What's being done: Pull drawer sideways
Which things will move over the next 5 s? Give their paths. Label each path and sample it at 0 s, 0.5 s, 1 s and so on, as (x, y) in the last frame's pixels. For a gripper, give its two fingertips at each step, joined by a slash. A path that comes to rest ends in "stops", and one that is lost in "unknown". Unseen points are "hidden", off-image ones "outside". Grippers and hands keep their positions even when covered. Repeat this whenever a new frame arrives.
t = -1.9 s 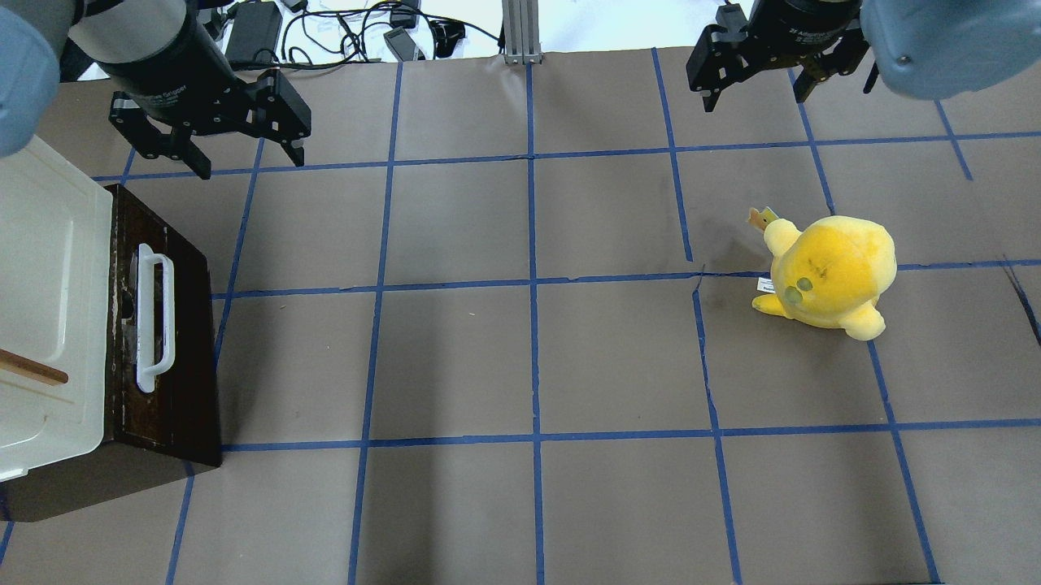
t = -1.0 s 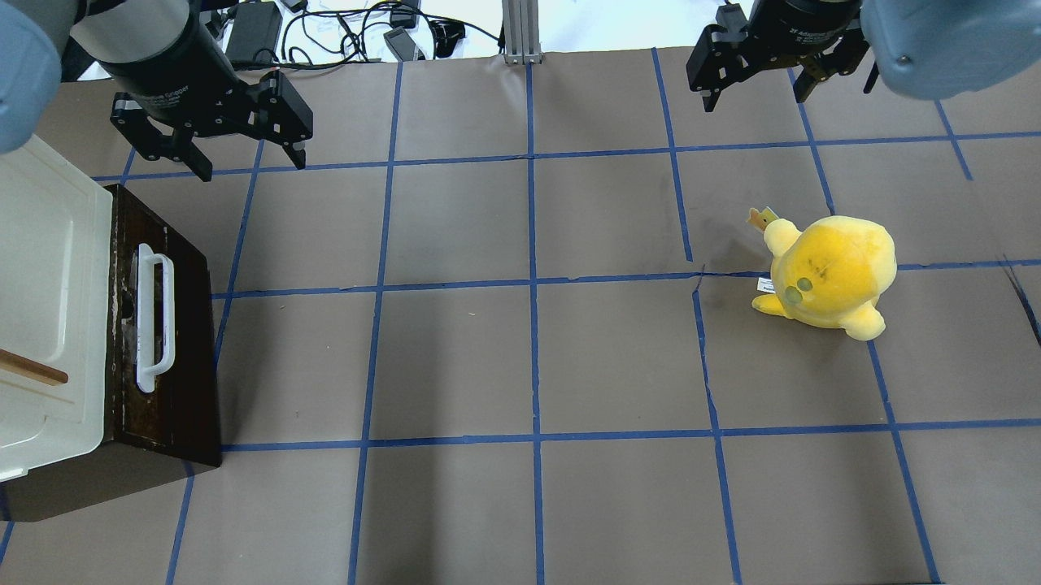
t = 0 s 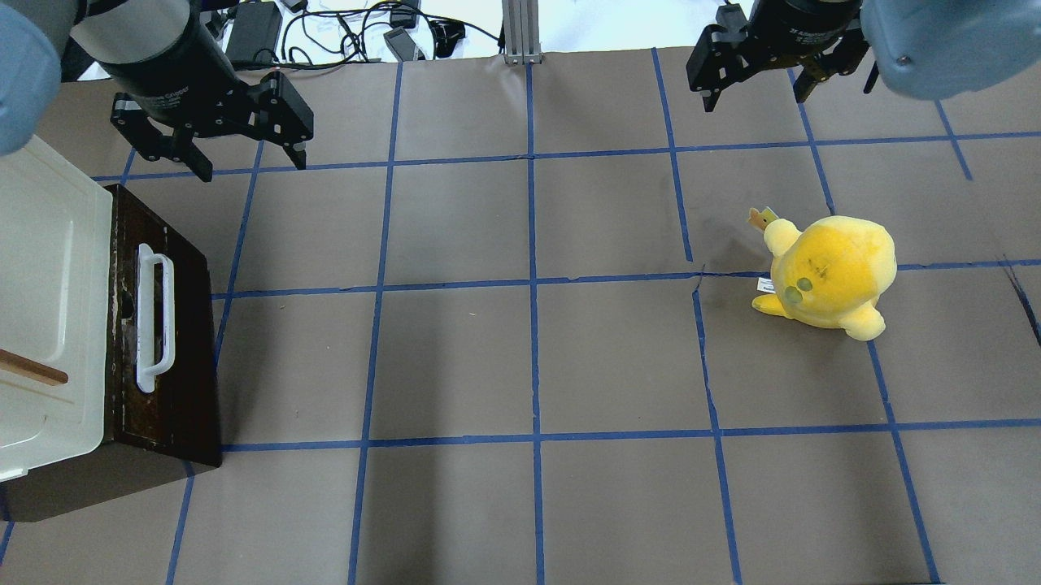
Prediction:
robot's left gripper: (215, 176)/(300, 164) (225, 178)/(308, 167) (255, 238)/(333, 235) (263, 281)/(334, 291) (218, 290)/(281, 319) (182, 292)/(234, 333) (148, 305)/(201, 344) (133, 302)/(188, 337) (133, 300)/(187, 331) (145, 313)/(170, 327) (148, 315)/(168, 326)

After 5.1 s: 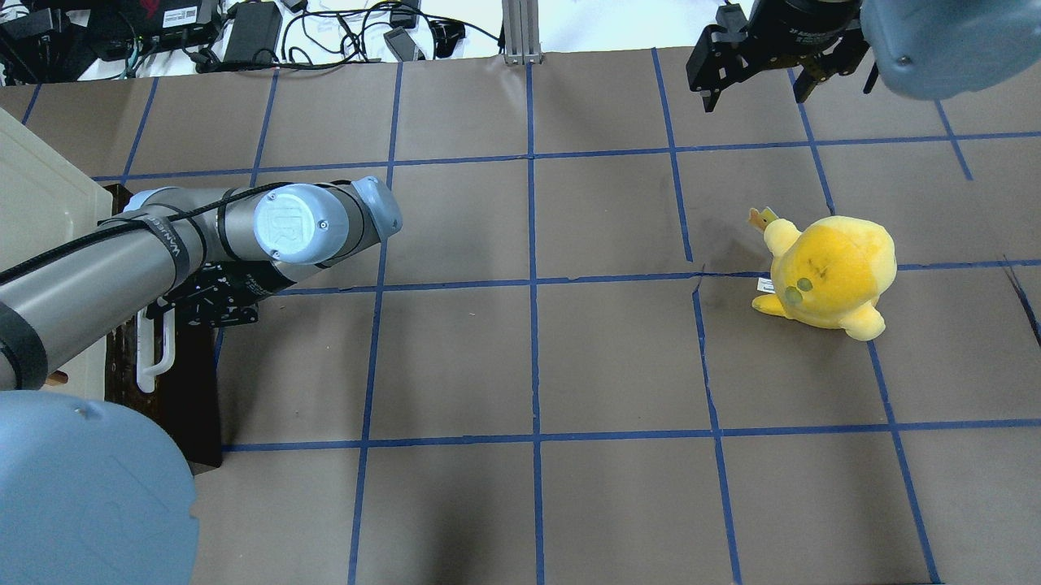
wooden drawer with white handle: (78, 333) (79, 333) (85, 331) (96, 330) (107, 329) (116, 327) (123, 325) (131, 324) (139, 323) (147, 321) (157, 319)
robot's left gripper: (148, 315)/(168, 326) (153, 316)/(166, 324) (159, 313)/(172, 321) (171, 310)/(184, 318) (187, 308)/(199, 315) (195, 307)/(206, 315) (202, 302)/(213, 310) (207, 299)/(218, 307) (215, 295)/(226, 303) (228, 290)/(239, 299) (235, 290)/(246, 298)

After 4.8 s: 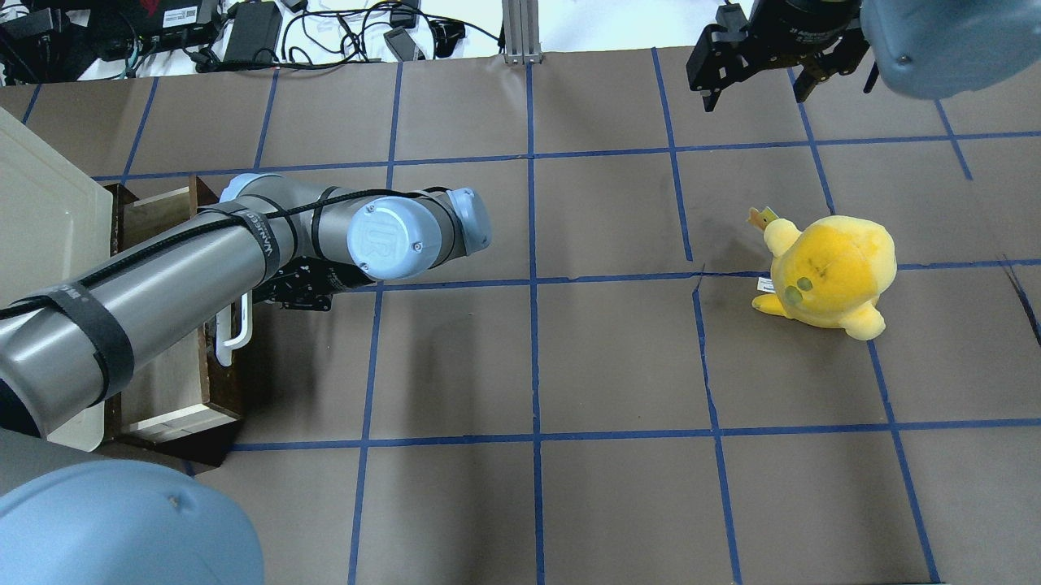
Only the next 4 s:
wooden drawer with white handle: (153, 320) (162, 318) (168, 318) (175, 317) stops
robot's left gripper: (232, 290)/(243, 298) (242, 291)/(253, 299) (251, 291)/(262, 299) (258, 289)/(270, 298) (239, 263)/(283, 296) (246, 220)/(311, 254) (264, 206)/(346, 219) (265, 205)/(350, 204) (256, 198)/(339, 189)

